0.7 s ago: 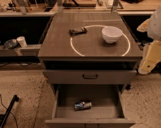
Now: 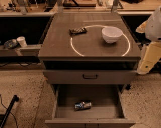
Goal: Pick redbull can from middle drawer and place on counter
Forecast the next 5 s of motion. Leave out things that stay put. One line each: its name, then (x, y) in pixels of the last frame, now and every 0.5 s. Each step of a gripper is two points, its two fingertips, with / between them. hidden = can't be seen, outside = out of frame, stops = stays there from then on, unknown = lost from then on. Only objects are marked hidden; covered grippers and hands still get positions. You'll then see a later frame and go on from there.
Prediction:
robot gripper with tan fingers: (140, 73)/(136, 31) (126, 87)/(124, 47) (112, 101)/(111, 64) (113, 109)/(110, 73) (113, 118)/(110, 83) (107, 118)/(104, 86) (103, 120)/(100, 91) (98, 116)/(96, 96) (93, 114)/(91, 97) (88, 113)/(86, 96) (86, 114)/(84, 97)

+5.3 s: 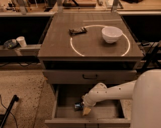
blue and silver Red Bull can: (83, 105) (83, 106) (84, 106) (89, 103) (99, 94) (110, 86) (117, 74) (121, 61) (125, 48) (120, 47) (117, 47)
robot gripper with tan fingers: (84, 115)/(83, 97) (83, 112)/(82, 101) (84, 111)/(83, 102) (89, 108)/(88, 98) (100, 100)/(98, 89) (111, 91)/(109, 80) (118, 79)/(116, 68) (122, 66)/(120, 55) (127, 53)/(125, 41) (121, 52)/(119, 41) (117, 52)/(117, 41)

